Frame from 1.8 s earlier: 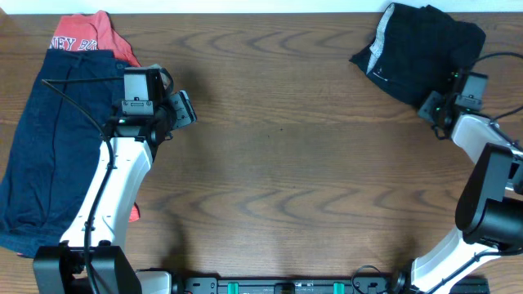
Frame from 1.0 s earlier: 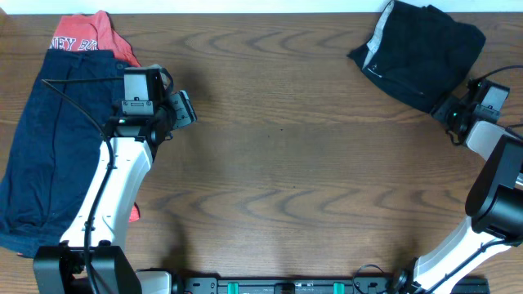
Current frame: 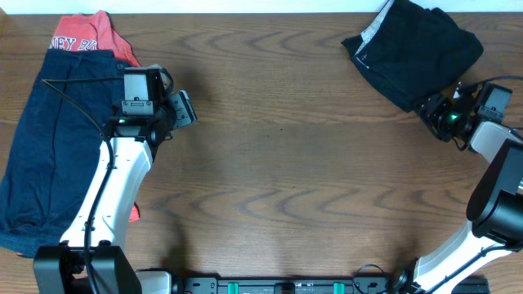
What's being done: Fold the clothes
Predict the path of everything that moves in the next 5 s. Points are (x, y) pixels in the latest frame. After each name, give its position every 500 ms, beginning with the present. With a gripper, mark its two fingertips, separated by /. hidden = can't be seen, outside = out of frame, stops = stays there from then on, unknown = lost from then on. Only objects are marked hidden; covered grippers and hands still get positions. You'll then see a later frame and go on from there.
folded black shorts: (413, 51) (413, 51) (423, 53) (433, 53) (438, 53) stops
robot's right gripper: (414, 103)/(424, 116) (410, 103)/(410, 103) (449, 103)/(449, 103) (460, 95)/(460, 95) (479, 88)/(479, 88) (467, 72)/(498, 91) (492, 26)/outside (391, 39)/(427, 40) (292, 83)/(323, 66) (301, 92)/(336, 77) (364, 124)/(408, 113)

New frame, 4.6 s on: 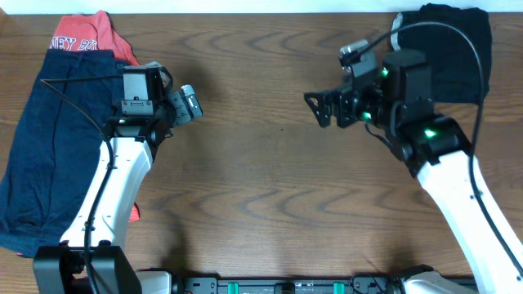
robot's left gripper: (157, 112)/(192, 98) (157, 112)/(193, 98) (157, 112)/(193, 98) (157, 112)/(193, 98) (157, 112)/(193, 98) (156, 115)/(192, 101) (144, 121)/(185, 114) (146, 162)/(188, 164) (147, 170)/(189, 172) (142, 164)/(186, 167) (142, 164)/(186, 167)
robot's right gripper: (308, 96)/(345, 80) (368, 137)/(413, 127) (369, 168)/(412, 160) (376, 167)/(420, 161) stops

